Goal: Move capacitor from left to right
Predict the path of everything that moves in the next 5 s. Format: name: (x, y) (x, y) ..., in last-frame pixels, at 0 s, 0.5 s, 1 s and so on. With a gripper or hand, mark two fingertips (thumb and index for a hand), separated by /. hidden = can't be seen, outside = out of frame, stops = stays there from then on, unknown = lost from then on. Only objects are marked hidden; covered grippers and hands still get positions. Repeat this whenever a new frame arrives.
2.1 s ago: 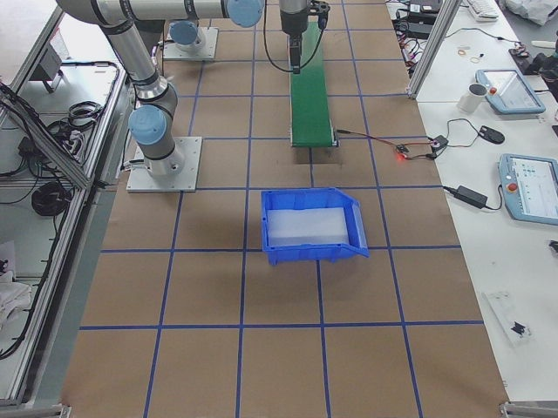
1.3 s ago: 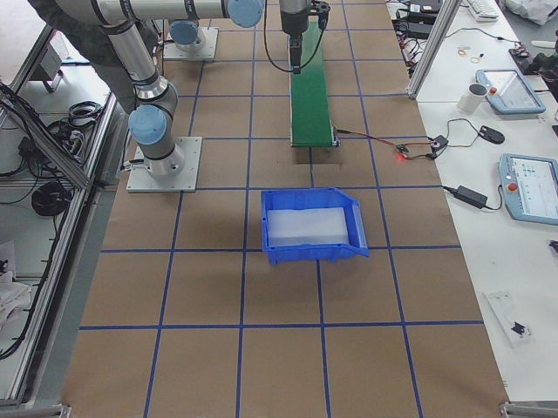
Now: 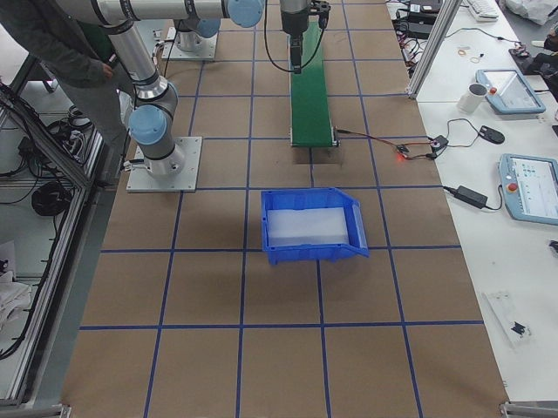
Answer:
human hand on the left: (112, 71)/(111, 77) (92, 106)/(94, 112) (72, 141)/(78, 148) (54, 178)/(63, 184) (43, 218)/(52, 222) (32, 259)/(42, 259) (26, 278)/(37, 277) (32, 260)/(41, 259) (36, 250)/(45, 250) (38, 254)/(48, 254) (40, 257)/(50, 257)
human hand on the right: outside outside outside (35, 199)/(42, 206) (29, 246)/(40, 249) (23, 293)/(38, 292) (23, 315)/(39, 312) (34, 292)/(46, 289) (41, 279)/(51, 277) (45, 283)/(54, 281) (48, 287)/(57, 284)
robot's left gripper: outside outside outside outside outside outside outside/(264, 2) outside/(262, 1) outside outside outside

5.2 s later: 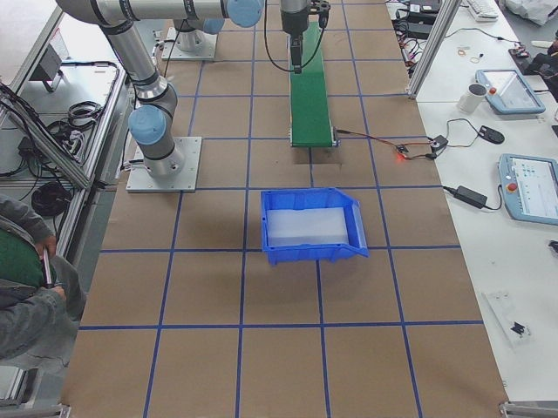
small dark cylindrical capacitor: hidden hidden hidden hidden hidden hidden (308, 24) (308, 28) (308, 32) (308, 36) (308, 40)
human hand on the right: (49, 288)/(58, 286) (46, 291)/(57, 288) (43, 294)/(55, 291) (40, 296)/(54, 293) stops
robot's left gripper: outside outside outside (282, 5)/(282, 10) (291, 14)/(290, 18) (299, 22)/(298, 26) (302, 24)/(301, 29) (303, 24)/(303, 29) (302, 24)/(302, 28) (302, 26)/(302, 31) (302, 16)/(302, 27)

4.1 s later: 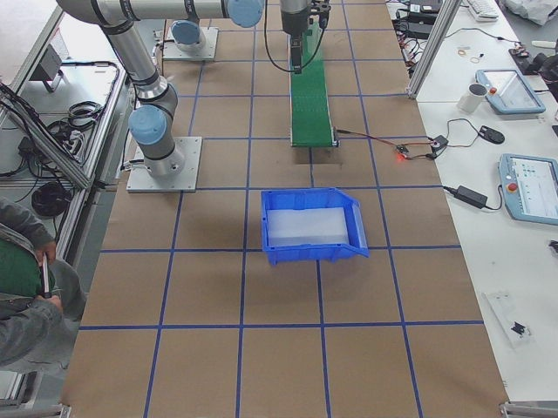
small dark cylindrical capacitor: (308, 32) (308, 36) (308, 40) (308, 44) (308, 47) (309, 50) hidden hidden hidden hidden hidden
robot's left gripper: (302, 24)/(302, 29) (302, 26)/(302, 31) (302, 13)/(303, 25) outside outside outside outside outside stops
robot's right gripper: (299, 58)/(298, 74) (300, 58)/(298, 74) (299, 58)/(298, 74) (299, 59)/(299, 75) (297, 65)/(299, 81) (293, 77)/(295, 94) (293, 86)/(295, 104) (303, 90)/(305, 109) (311, 94)/(312, 113) stops

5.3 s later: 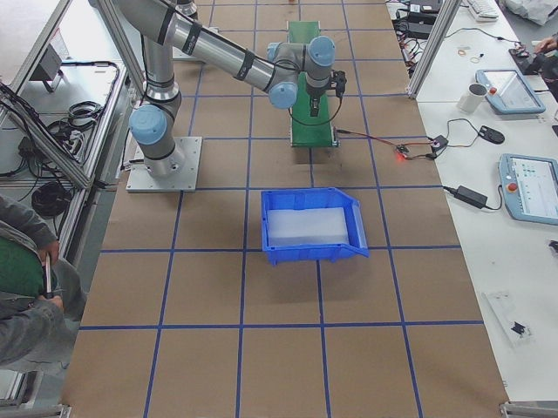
small dark cylindrical capacitor: hidden hidden hidden hidden hidden (315, 109) (315, 113) (317, 114) (320, 113) (322, 117) (318, 141)
robot's right gripper: (313, 97)/(312, 116) (312, 97)/(312, 115) (311, 99)/(310, 117) (310, 99)/(310, 118) (310, 100)/(309, 118) (310, 101)/(309, 119) (314, 104)/(313, 121) (313, 113)/(312, 121) (316, 112)/(316, 120) (319, 112)/(320, 119) (316, 138)/(318, 145)

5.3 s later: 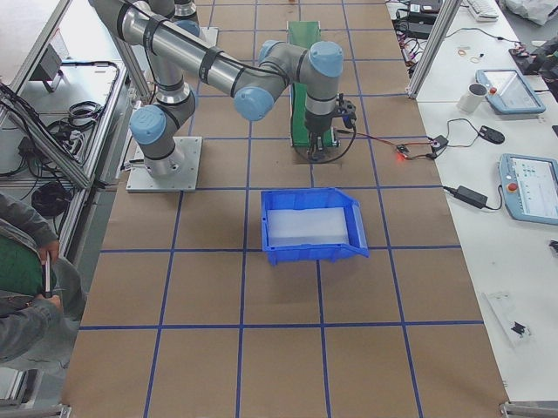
small dark cylindrical capacitor: (316, 154) (311, 191) (308, 218) (311, 224) stops
robot's right gripper: (310, 161)/(311, 169) (299, 196)/(301, 205) (303, 214)/(305, 223) (308, 220)/(310, 229) (314, 219)/(316, 229) (316, 211)/(320, 229) (314, 183)/(317, 205) (313, 135)/(314, 158) (315, 94)/(315, 114) (313, 72)/(312, 91) (310, 64)/(308, 82)

